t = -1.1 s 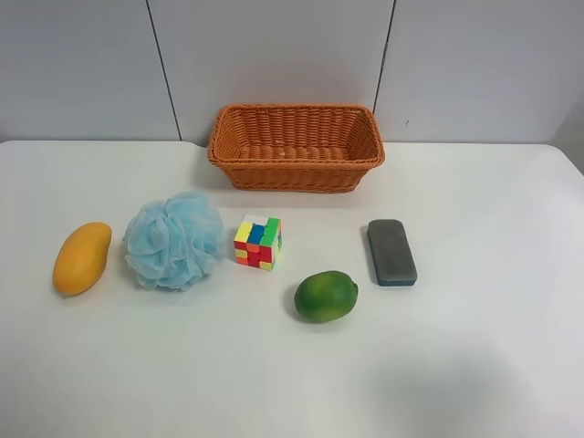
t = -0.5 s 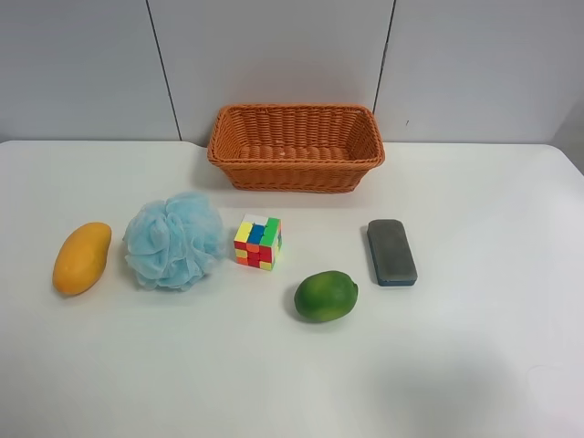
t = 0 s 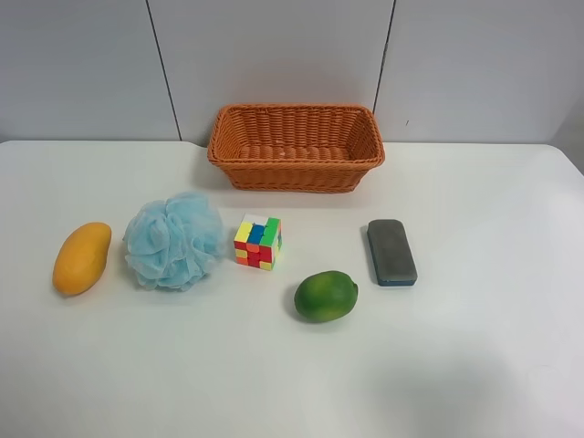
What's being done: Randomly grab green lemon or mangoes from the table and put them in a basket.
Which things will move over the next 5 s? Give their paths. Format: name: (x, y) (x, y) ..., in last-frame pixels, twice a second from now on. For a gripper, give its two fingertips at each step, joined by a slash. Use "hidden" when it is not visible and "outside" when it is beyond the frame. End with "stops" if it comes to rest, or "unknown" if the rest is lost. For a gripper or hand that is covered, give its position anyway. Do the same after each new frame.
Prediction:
green lemon: (326, 296) (326, 296) (326, 296) (326, 296) (326, 296) (326, 296) (326, 296) (326, 296) (326, 280) (326, 169) (326, 59)
black robot gripper: outside outside outside (381, 151)/(381, 143) (291, 255)/(300, 235) (326, 320)/(326, 287) (330, 328)/(329, 291) (326, 333)/(326, 291) (323, 312)/(325, 278) (314, 205)/(322, 177) (304, 98)/(320, 76)

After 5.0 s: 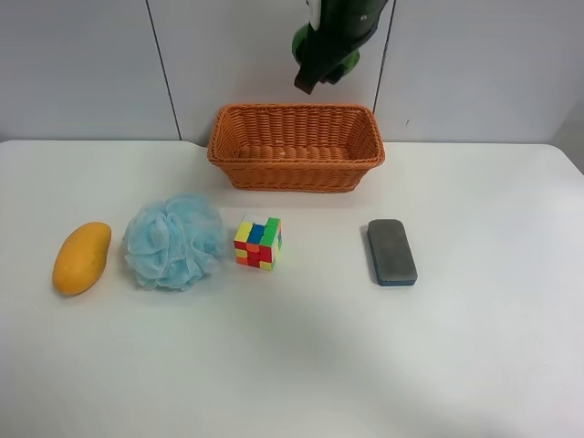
green lemon: (326, 50) (326, 130) (321, 130) (320, 137) (320, 143) stops
black robot gripper: (303, 89)/(319, 68) (302, 156)/(322, 137) (297, 157)/(318, 137) (291, 153)/(322, 135) (302, 111)/(325, 103) (425, 10)/(432, 4) outside outside outside outside outside

